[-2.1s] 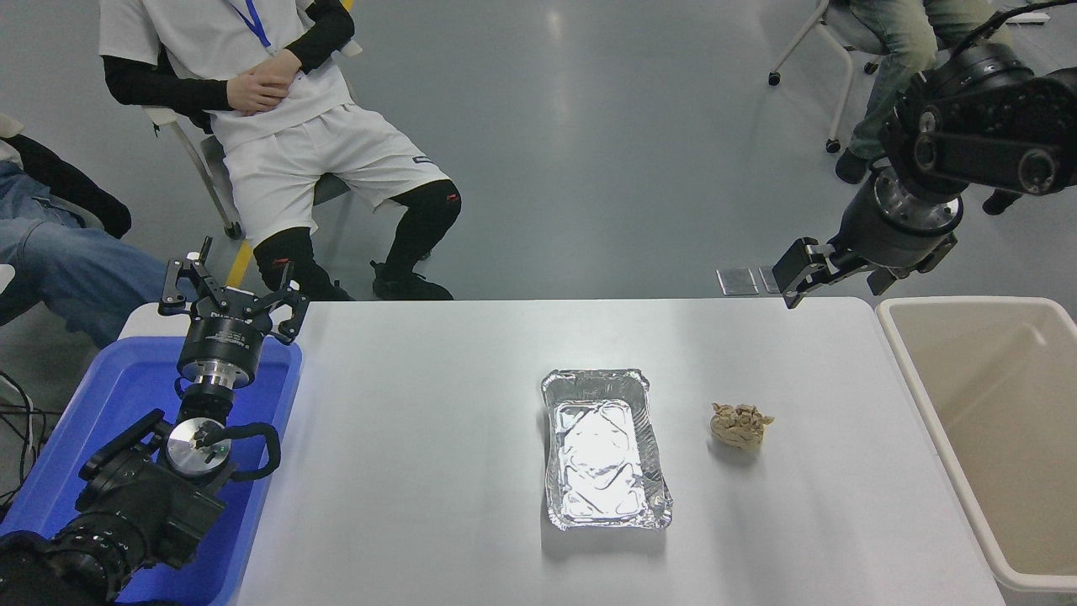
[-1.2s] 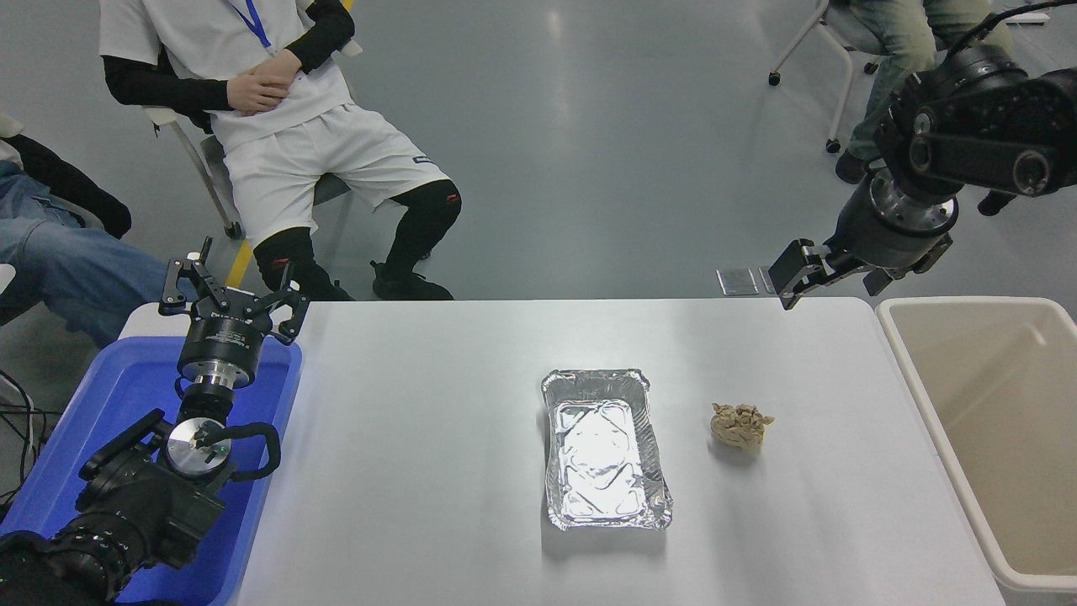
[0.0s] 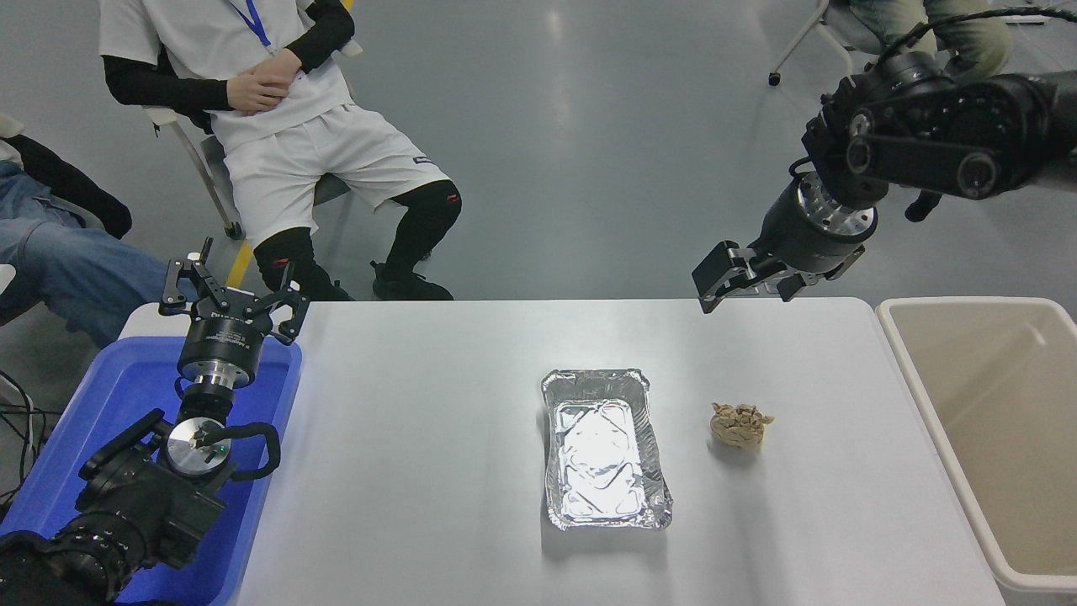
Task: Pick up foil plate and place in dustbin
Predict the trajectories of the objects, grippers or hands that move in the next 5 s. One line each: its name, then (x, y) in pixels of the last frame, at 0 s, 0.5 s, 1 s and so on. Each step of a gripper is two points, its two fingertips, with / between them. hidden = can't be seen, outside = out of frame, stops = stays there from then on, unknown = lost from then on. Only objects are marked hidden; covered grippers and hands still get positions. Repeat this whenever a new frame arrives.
aluminium foil tray: (604, 449) (604, 449) (604, 449) (604, 449) (604, 449) (604, 449) (605, 449) (617, 444) (654, 410) (701, 347) (736, 284)
robot's right gripper: (715, 304)/(787, 293) (675, 377)/(743, 370) (642, 401)/(704, 398) (606, 419)/(665, 418) (617, 427)/(675, 429) (619, 444)/(664, 444) (642, 450)/(642, 450) (650, 450)/(650, 450) (695, 411)/(695, 411) (744, 347)/(744, 347) (787, 260)/(787, 260)

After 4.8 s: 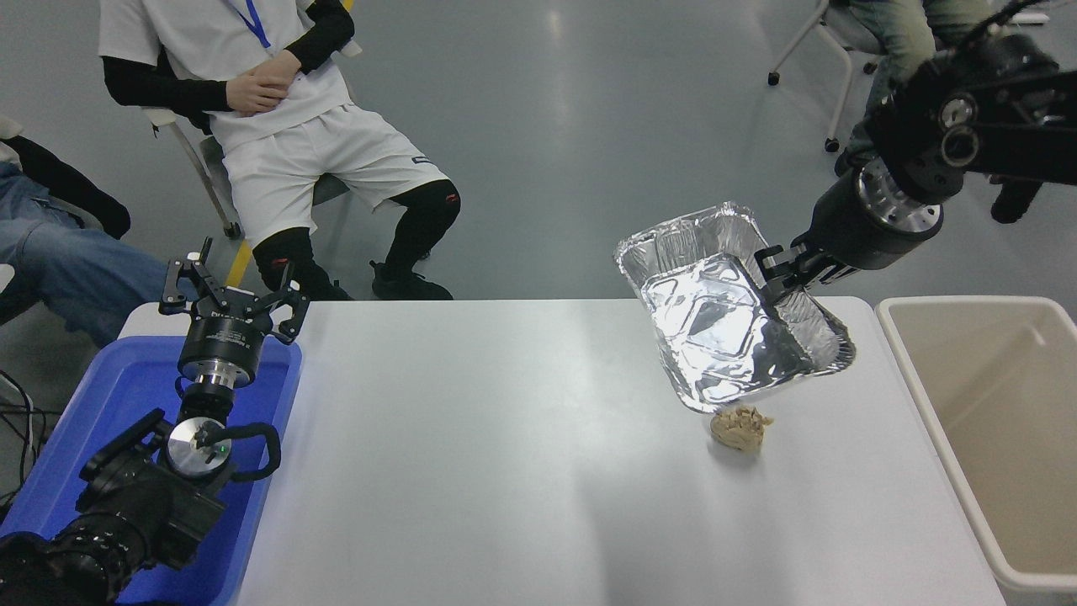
aluminium foil tray: (730, 308) (745, 245) (857, 238) (987, 242) (1069, 287) (1070, 346) (1065, 379) (1056, 401) (1057, 418) hidden hidden
robot's right gripper: (777, 296)/(777, 296) (797, 227)/(797, 227) (882, 230)/(882, 230) (1047, 251)/(1047, 251) outside outside outside outside outside outside outside

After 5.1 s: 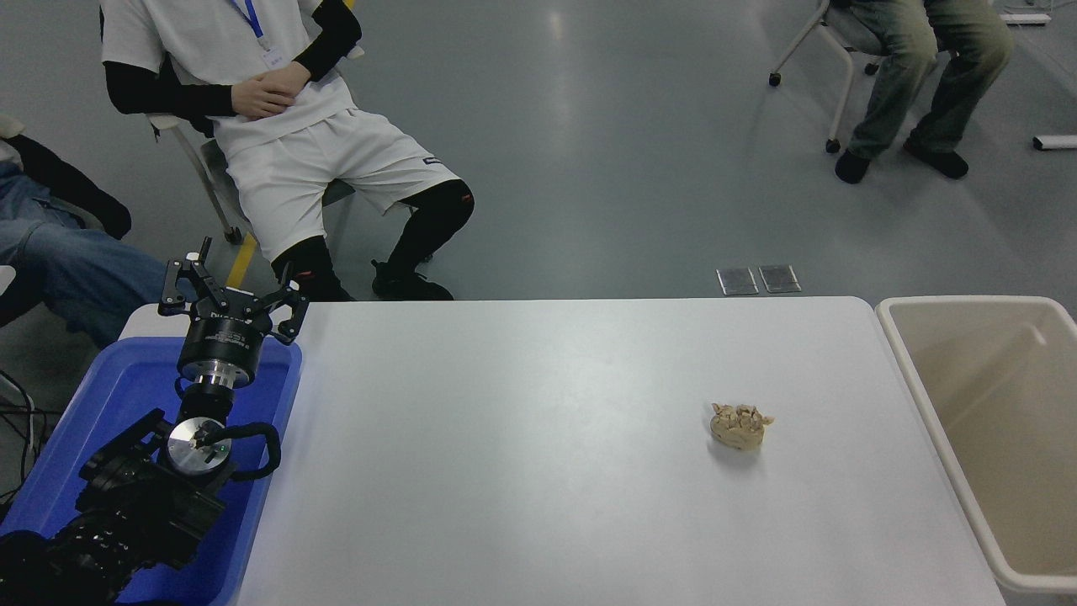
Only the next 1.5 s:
robot's right gripper: outside (1006, 354)/(1074, 401) (879, 386)/(946, 422) (835, 391)/(915, 398)

